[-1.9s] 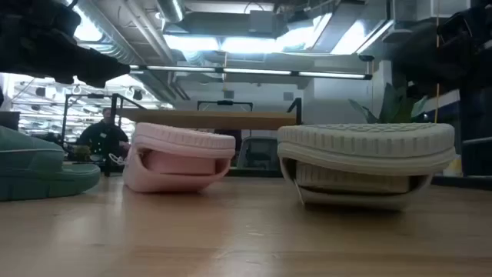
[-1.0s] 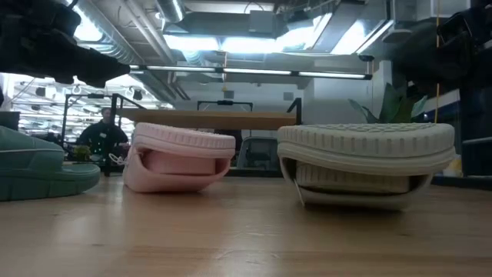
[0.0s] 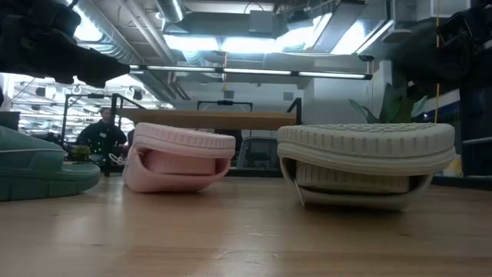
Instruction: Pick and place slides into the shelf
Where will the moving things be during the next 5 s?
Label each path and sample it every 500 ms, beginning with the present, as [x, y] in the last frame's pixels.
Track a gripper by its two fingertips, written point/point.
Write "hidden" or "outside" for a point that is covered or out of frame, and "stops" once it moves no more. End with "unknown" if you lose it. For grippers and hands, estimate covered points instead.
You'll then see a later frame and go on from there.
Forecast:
robot's left gripper: [128, 70]/[117, 64] [128, 70]/[116, 64] [128, 70]/[117, 64] [128, 70]/[117, 64] [128, 69]/[117, 62] [121, 60]/[105, 51] [120, 63]/[119, 63] [122, 43]/[122, 43] [145, 54]/[145, 54] [149, 59]/[149, 59] [168, 83]/[168, 83]
robot's right gripper: [403, 63]/[395, 69] [403, 63]/[395, 69] [403, 63]/[395, 69] [403, 61]/[395, 68] [405, 44]/[397, 51] [423, 45]/[410, 52] [399, 68]/[393, 72] [392, 60]/[387, 63] [383, 65]/[380, 69] stops

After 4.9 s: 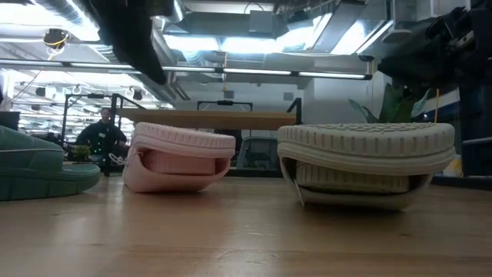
robot's left gripper: [164, 83]/[164, 83] [172, 86]/[172, 86] [176, 93]/[176, 93] [174, 92]/[174, 89] [177, 95]/[180, 90] [163, 130]/[167, 132] [165, 98]/[171, 101] [157, 118]/[162, 128] [161, 119]/[167, 130] [157, 132]/[163, 144] [160, 137]/[166, 149]

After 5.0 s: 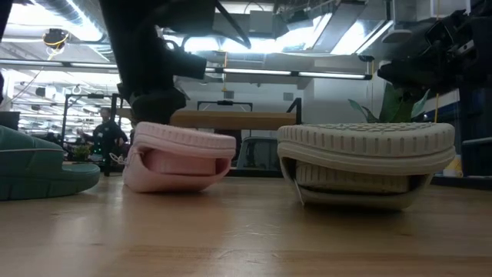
pink pair of slides: [179, 158] [178, 157] [178, 158] [177, 156] [172, 154] [167, 135] [156, 62] [139, 30] [140, 8] [144, 15] [155, 42]
robot's left gripper: [160, 137]/[166, 149] [160, 142]/[166, 154] [157, 147]/[163, 158] [161, 153]/[163, 157] [166, 148]/[166, 149] [164, 143]/[164, 143] [169, 87]/[169, 87] [162, 70]/[162, 70] [166, 27]/[166, 27] [169, 34]/[169, 34] [175, 54]/[175, 54]

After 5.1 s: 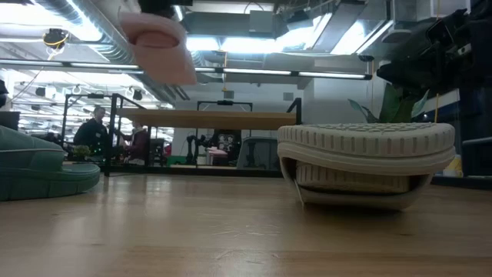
pink pair of slides: [158, 48] [156, 56] [156, 61] [159, 67] [156, 82] [160, 82] [154, 87] [151, 89] stops
robot's left gripper: [174, 56]/[174, 56] [173, 64]/[173, 64] [170, 68]/[170, 68] [173, 73]/[173, 73] [170, 85]/[170, 85] [172, 87]/[172, 87] [169, 90]/[169, 90] [166, 96]/[166, 96] [165, 97]/[165, 97] stops

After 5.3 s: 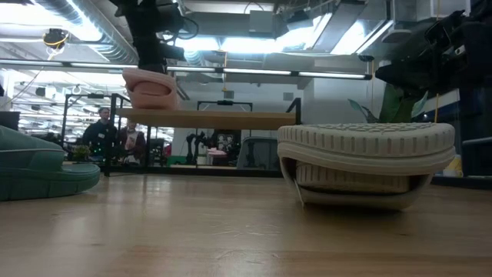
robot's left gripper: [163, 96]/[163, 98] [164, 95]/[163, 99] [169, 90]/[168, 93] [162, 84]/[161, 87] [160, 39]/[159, 39] [149, 29]/[143, 25] [161, 44]/[156, 40] [166, 63]/[162, 57] [169, 66]/[161, 61] [168, 66]/[157, 60] [161, 74]/[150, 68]
robot's right gripper: [379, 75]/[377, 78] [379, 75]/[376, 78] [379, 75]/[376, 78] [379, 75]/[376, 78] [379, 75]/[376, 78] [379, 75]/[377, 78] [379, 74]/[376, 77] [386, 61]/[382, 64] [386, 44]/[380, 47] [360, 33]/[355, 37] [329, 21]/[324, 26]

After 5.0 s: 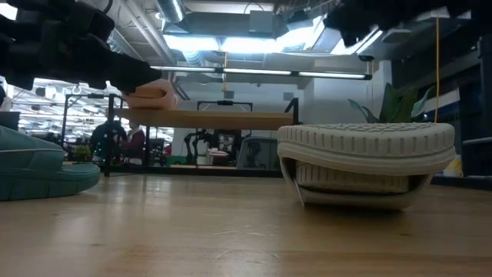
robot's left gripper: [161, 74]/[150, 68] [161, 75]/[150, 69] [162, 71]/[151, 67] [162, 71]/[151, 67] [160, 81]/[149, 79] [159, 86]/[147, 84] [158, 92]/[145, 91] [158, 92]/[145, 91] [157, 93]/[145, 90] [150, 97]/[133, 92] [148, 95]/[131, 90]
robot's right gripper: [329, 21]/[324, 26] [331, 19]/[328, 24] [329, 39]/[327, 42] [328, 53]/[328, 53] [321, 94]/[321, 94] [317, 78]/[317, 79] [314, 80]/[314, 81] [324, 85]/[325, 90] [344, 110]/[348, 112] [348, 119]/[350, 119] [352, 158]/[353, 153]

